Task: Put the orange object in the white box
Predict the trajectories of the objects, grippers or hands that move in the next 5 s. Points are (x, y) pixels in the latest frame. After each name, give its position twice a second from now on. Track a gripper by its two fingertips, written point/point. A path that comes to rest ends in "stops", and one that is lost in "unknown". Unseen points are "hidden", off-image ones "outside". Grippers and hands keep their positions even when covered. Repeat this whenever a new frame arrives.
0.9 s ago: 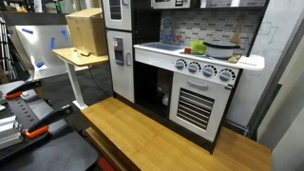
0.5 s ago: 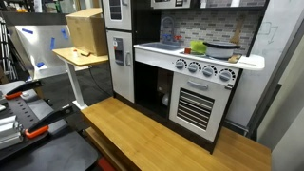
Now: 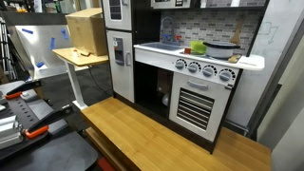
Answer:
black robot gripper: outside outside outside outside outside outside (153, 14)/(167, 13) (161, 26)/(175, 26) (163, 30)/(176, 31) (167, 35)/(182, 37) (173, 40)/(190, 43)

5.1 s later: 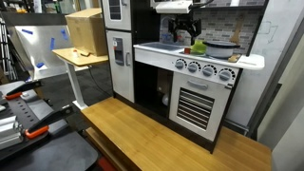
small orange block: (187, 50) (187, 50) (187, 50) (189, 49) (198, 40) (206, 31) (219, 34) (222, 42) (228, 40) hidden hidden
black robot gripper: (175, 42)/(192, 45) (176, 45)/(193, 48) (180, 48)/(192, 51) (186, 50)/(192, 51) (194, 41)/(199, 42) (203, 32)/(207, 34) (214, 35)/(220, 36) (214, 41)/(225, 43) (214, 34)/(232, 39) (214, 29)/(233, 35) (215, 23)/(235, 28)

